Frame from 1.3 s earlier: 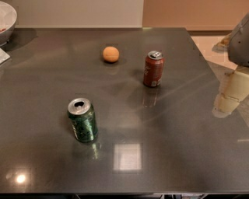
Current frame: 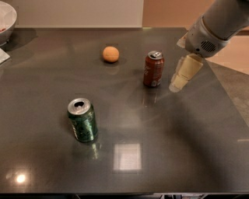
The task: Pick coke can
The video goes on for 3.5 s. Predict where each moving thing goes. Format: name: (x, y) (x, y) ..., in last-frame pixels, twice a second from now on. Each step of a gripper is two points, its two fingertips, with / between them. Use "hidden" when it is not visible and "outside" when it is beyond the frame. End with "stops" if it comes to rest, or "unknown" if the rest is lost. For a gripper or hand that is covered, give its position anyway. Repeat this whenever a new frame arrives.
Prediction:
red coke can: (154, 69) (154, 69) (154, 69) (154, 69) (153, 69) (153, 70) (154, 70) (154, 64)
robot gripper: (174, 89)/(179, 44) (163, 84)/(171, 44) (156, 80)/(166, 44) (153, 78)/(163, 46) (151, 77)/(160, 48) (149, 74)/(156, 54) (149, 72)/(154, 59) (149, 66)/(154, 52)

